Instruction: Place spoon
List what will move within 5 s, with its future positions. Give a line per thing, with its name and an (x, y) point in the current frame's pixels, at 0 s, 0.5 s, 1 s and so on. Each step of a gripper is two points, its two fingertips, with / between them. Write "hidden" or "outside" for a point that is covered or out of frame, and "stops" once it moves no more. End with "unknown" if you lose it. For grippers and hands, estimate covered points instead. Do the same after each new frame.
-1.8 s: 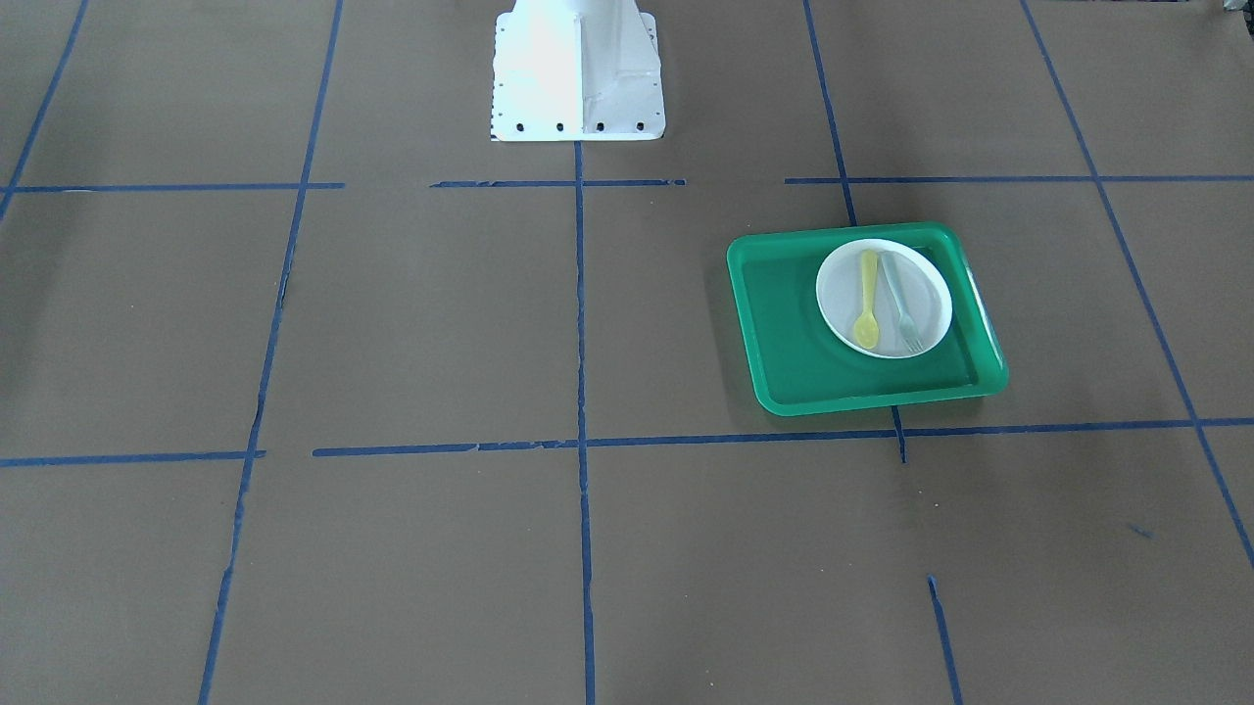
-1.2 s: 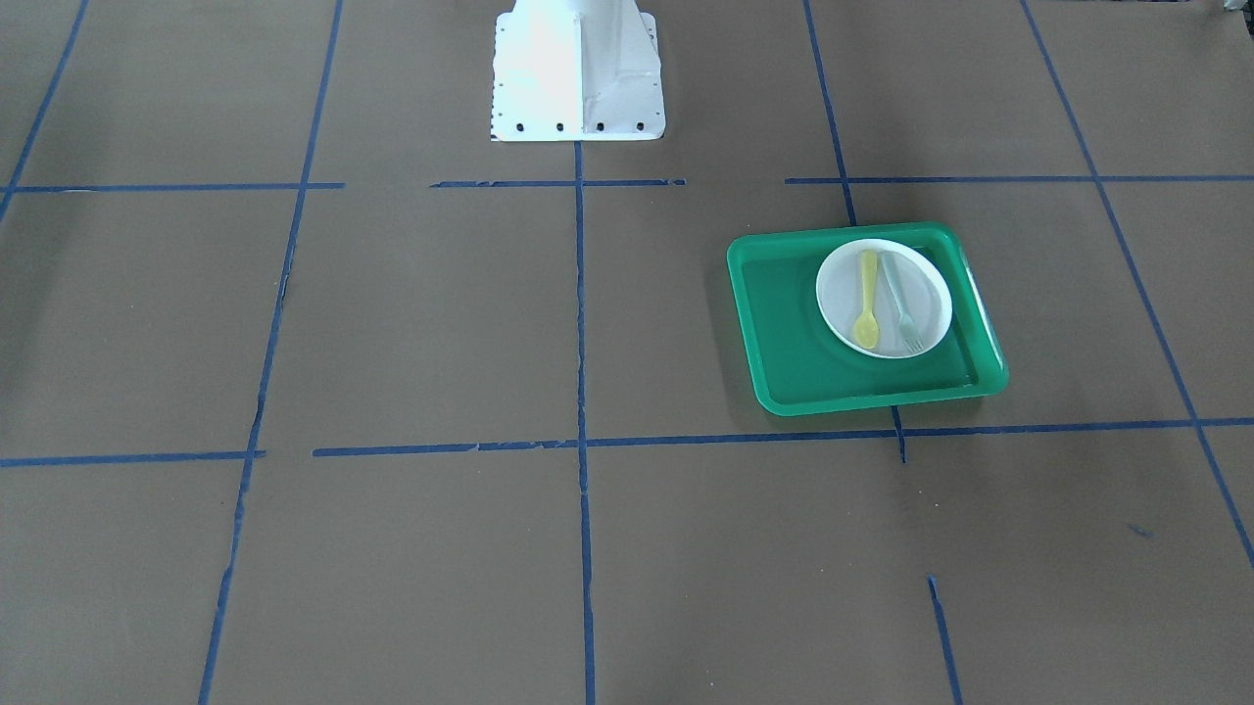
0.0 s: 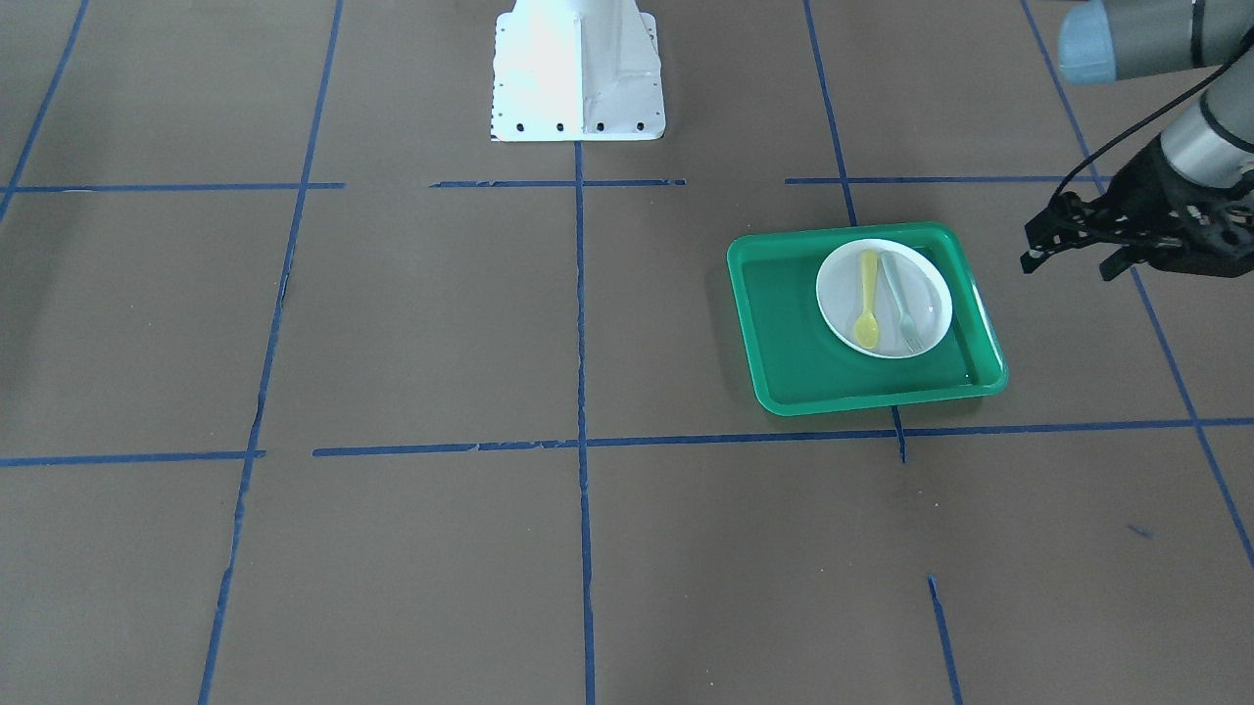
robot's left gripper: (1104, 276)/(1030, 268) (969, 283)/(899, 282) (915, 305)/(851, 306) (895, 309)/(845, 310) (890, 306)/(841, 306) (890, 305)/(841, 305) (890, 304)/(841, 304) (889, 305)/(842, 304) (870, 305)/(858, 305) (878, 293)/(868, 293) (908, 273)/(896, 272)

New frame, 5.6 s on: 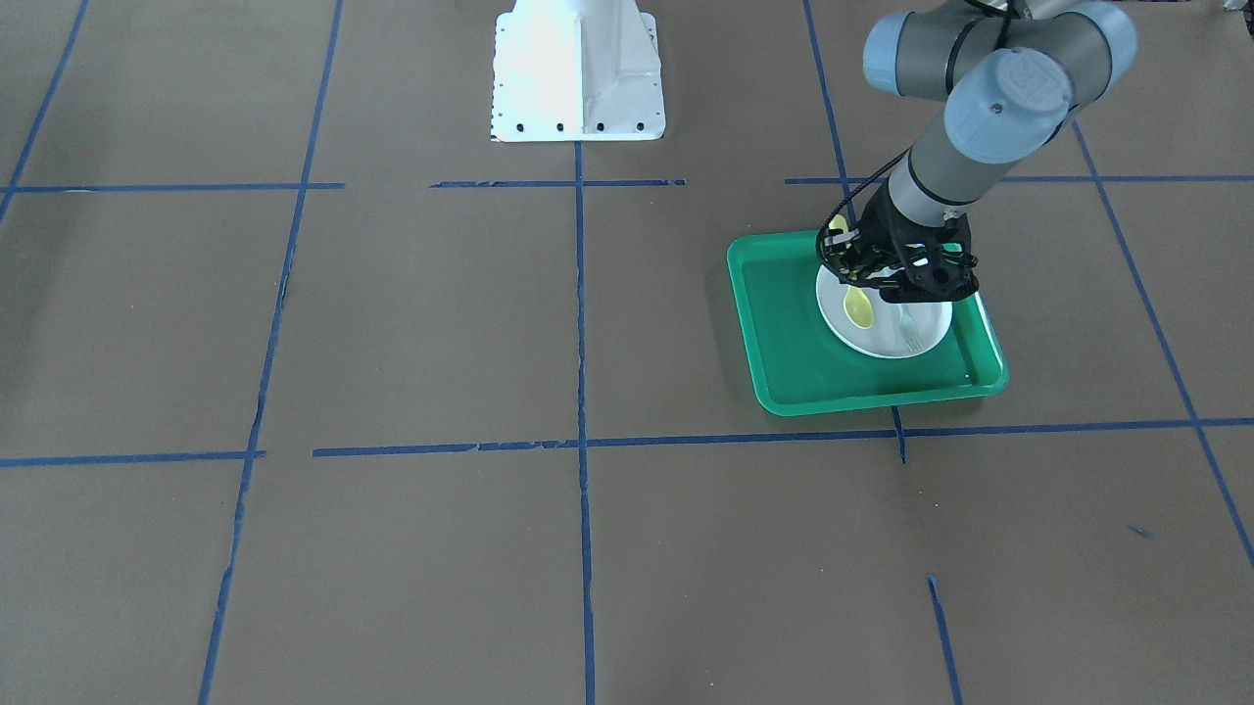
yellow spoon: (852, 278) (825, 291) (798, 303) (785, 311) stops
robot's left gripper: (852, 278)/(841, 278) (811, 294)/(800, 295) (790, 308)/(780, 308) (785, 305)/(775, 305) (811, 306)/(768, 306) (915, 287)/(840, 284) (1065, 283)/(976, 272) outside/(1180, 278) outside outside outside

